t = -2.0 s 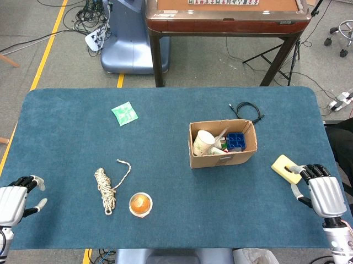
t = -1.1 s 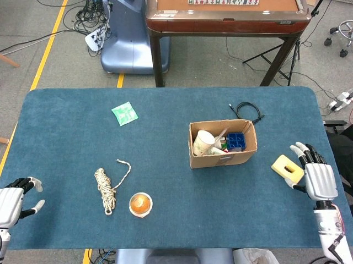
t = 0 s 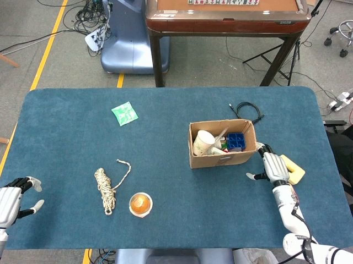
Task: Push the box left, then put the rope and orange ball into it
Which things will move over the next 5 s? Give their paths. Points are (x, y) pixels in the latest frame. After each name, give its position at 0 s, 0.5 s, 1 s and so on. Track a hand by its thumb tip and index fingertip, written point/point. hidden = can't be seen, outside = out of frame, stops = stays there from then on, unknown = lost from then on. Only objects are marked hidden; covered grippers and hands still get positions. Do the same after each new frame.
cardboard box: (222, 144) (200, 144) (192, 140) (174, 138) (158, 137) (147, 135) (144, 134) stops
left robot hand: (43, 201)/(40, 191) (43, 201)/(40, 191) (42, 201)/(39, 191) (36, 200)/(32, 190) (32, 200)/(27, 190) (31, 200)/(27, 190) (39, 200)/(35, 189) (59, 201)/(60, 187) (89, 206)/(100, 179) (103, 205)/(121, 175) (105, 202)/(120, 173)
right robot hand: (247, 174)/(256, 144) (228, 182)/(233, 151) (221, 172)/(226, 143) (207, 172)/(208, 143) (193, 171)/(190, 143) (185, 173)/(179, 145) (200, 179)/(191, 149) (239, 185)/(230, 154) (278, 196)/(274, 165) (294, 205)/(293, 173) (296, 206)/(296, 174)

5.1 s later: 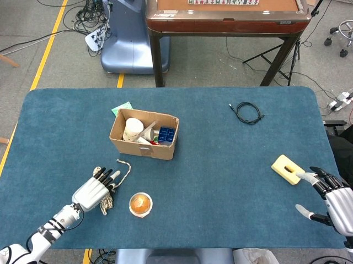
beige rope bundle: (105, 190) (104, 189) (101, 191) (94, 173) (98, 147) (109, 132) (119, 131) (130, 135) (138, 135) (141, 136) (146, 141)
left robot hand: (105, 201)/(120, 172) (103, 200)/(113, 177) (97, 201)/(107, 184) (90, 181)/(95, 164) (95, 155)/(94, 138) (105, 140)/(104, 122) (115, 139)/(115, 121) (124, 142)/(126, 125) (135, 142)/(139, 118) (134, 140)/(137, 104) (131, 152)/(136, 117)

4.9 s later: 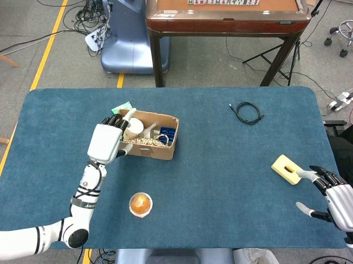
orange ball-shaped jelly cup: (141, 205) (141, 205) (141, 205) (141, 205) (141, 205) (140, 205) (138, 206) (135, 207) (132, 196) (129, 168) (146, 149)
left robot hand: (132, 145)/(135, 109) (129, 179)/(138, 150) (126, 211)/(143, 186) (127, 219)/(149, 196) (131, 216)/(151, 193) (131, 218)/(152, 191) (130, 217)/(148, 196) (128, 218)/(145, 197) (126, 207)/(140, 186) (126, 180)/(136, 157) (143, 161)/(152, 138)
right robot hand: (296, 203)/(296, 172) (298, 202)/(298, 171) (309, 202)/(312, 170) (323, 203)/(328, 171) (333, 205)/(340, 173) (338, 206)/(347, 174) (339, 206)/(348, 173) (338, 205)/(346, 173) (335, 205)/(343, 172) (331, 204)/(338, 172) (331, 203)/(338, 171)

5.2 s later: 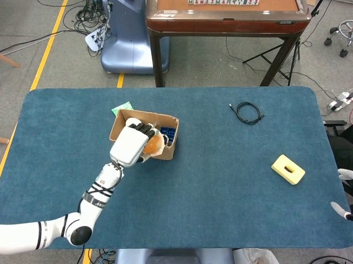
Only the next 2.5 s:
orange ball-shaped jelly cup: (152, 144) (153, 135) (148, 135) stops
left robot hand: (149, 156)/(158, 133) (151, 148)/(163, 117) (143, 151)/(155, 117) (112, 163)/(119, 135) (84, 185)/(90, 160) (69, 209)/(73, 184)
right robot hand: (331, 202)/(338, 171) (329, 202)/(336, 171) (326, 202)/(331, 170) (322, 202)/(326, 170) (316, 201)/(319, 170) (309, 199)/(311, 169)

